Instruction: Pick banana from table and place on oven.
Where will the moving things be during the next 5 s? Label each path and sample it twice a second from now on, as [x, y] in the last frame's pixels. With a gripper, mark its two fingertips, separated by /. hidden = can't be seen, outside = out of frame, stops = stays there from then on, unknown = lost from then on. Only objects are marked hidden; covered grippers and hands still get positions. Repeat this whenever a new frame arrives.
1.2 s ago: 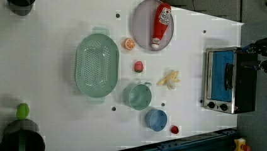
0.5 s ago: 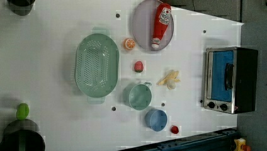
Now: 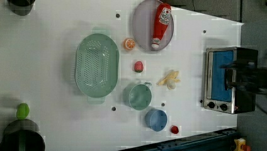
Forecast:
peeled toy banana: [170, 79] [170, 79] [170, 79] [171, 80] [174, 84] [187, 86] [243, 80] [257, 82] [256, 87] [255, 88] [255, 85]
black robot gripper: [220, 67]/[229, 84] [182, 77]/[191, 90] [174, 74]/[183, 87] [169, 76]/[177, 87] [173, 80]/[180, 87] [188, 82]/[193, 87] [246, 74]/[251, 83] [261, 76]/[265, 84] [258, 81]/[263, 88] [258, 82]/[264, 89] [259, 79]/[266, 88]

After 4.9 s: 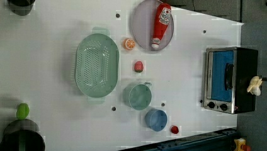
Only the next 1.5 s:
black robot gripper: [259, 79]/[266, 88] outside outside [254, 80]/[264, 93]

